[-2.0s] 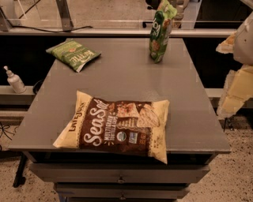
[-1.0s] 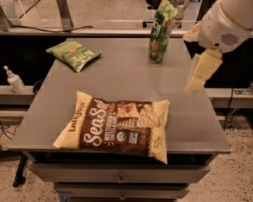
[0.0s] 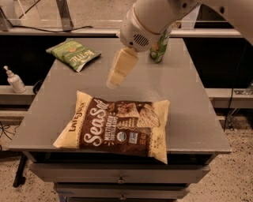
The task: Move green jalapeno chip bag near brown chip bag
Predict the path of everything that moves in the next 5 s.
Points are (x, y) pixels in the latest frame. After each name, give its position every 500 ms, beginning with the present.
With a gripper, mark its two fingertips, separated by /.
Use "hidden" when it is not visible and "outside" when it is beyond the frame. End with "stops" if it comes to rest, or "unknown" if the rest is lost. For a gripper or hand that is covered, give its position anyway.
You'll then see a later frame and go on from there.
robot gripper: (111, 86)/(118, 35) (100, 79)/(111, 33) (89, 72)/(104, 31) (76, 60)/(92, 28) (63, 55)/(81, 31) (60, 62)/(79, 39) (64, 68)/(80, 45) (70, 66)/(79, 51) (74, 64)/(78, 55) (75, 63)/(78, 56) (75, 62)/(78, 57)

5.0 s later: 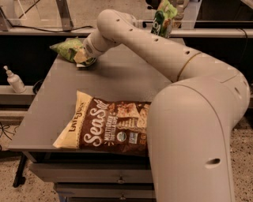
green Kettle jalapeno chip bag: (74, 53) (74, 53) (74, 53) (73, 53) (70, 55) (70, 56) (71, 57) (71, 57) (71, 56) (71, 53) (74, 49)
robot gripper: (75, 62)/(78, 57) (75, 62)/(78, 57) (75, 62)/(77, 57) (73, 62)/(77, 56) (64, 68)/(77, 48) (59, 70)/(77, 45) (58, 67)/(77, 45) (59, 67)/(79, 48) (66, 65)/(78, 50) (71, 62)/(76, 55) (77, 55)/(81, 51)

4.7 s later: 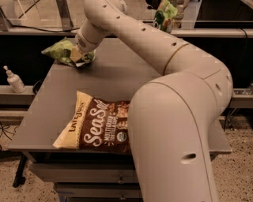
green Kettle jalapeno chip bag: (70, 53) (76, 47) (88, 46) (107, 51) (119, 52) (131, 47) (158, 45) (178, 53) (190, 72) (186, 89) (182, 95)
robot gripper: (72, 61)/(76, 56) (80, 52)/(83, 48) (92, 50)/(95, 45) (110, 53)/(113, 48) (122, 54)/(126, 50) (135, 49)/(138, 44) (160, 46)/(163, 41) (181, 54)/(184, 49) (192, 72)/(195, 67) (189, 91)/(192, 85) (184, 100)/(189, 92)

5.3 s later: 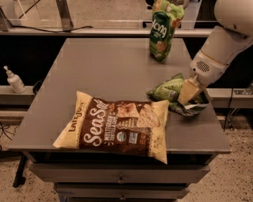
green Kettle jalapeno chip bag: (179, 95) (175, 95) (175, 90) (178, 84) stops
brown Sea Salt chip bag: (117, 126) (117, 127) (111, 131) (106, 135) stops
robot gripper: (180, 104)/(188, 92) (172, 106)/(186, 87) (164, 102)/(186, 80) (157, 94)/(185, 72) (156, 84)/(184, 62) (163, 81)/(188, 59) (178, 79)/(196, 56) (179, 73)/(195, 53) (178, 67)/(190, 56) (183, 67)/(190, 61) (183, 72)/(188, 68)

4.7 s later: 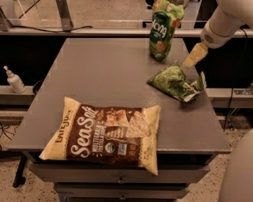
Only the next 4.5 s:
green Kettle jalapeno chip bag: (178, 84) (177, 84) (176, 85) (175, 87) (171, 90) (167, 93) (163, 95) stops
robot gripper: (185, 67)/(190, 62) (183, 75)/(187, 71) (179, 82)/(185, 82) (177, 84)/(183, 85) (173, 85)/(179, 87) (164, 86)/(171, 86) (151, 86)/(157, 83) (153, 84)/(158, 80) (166, 73)/(170, 69) (181, 55)/(184, 50)

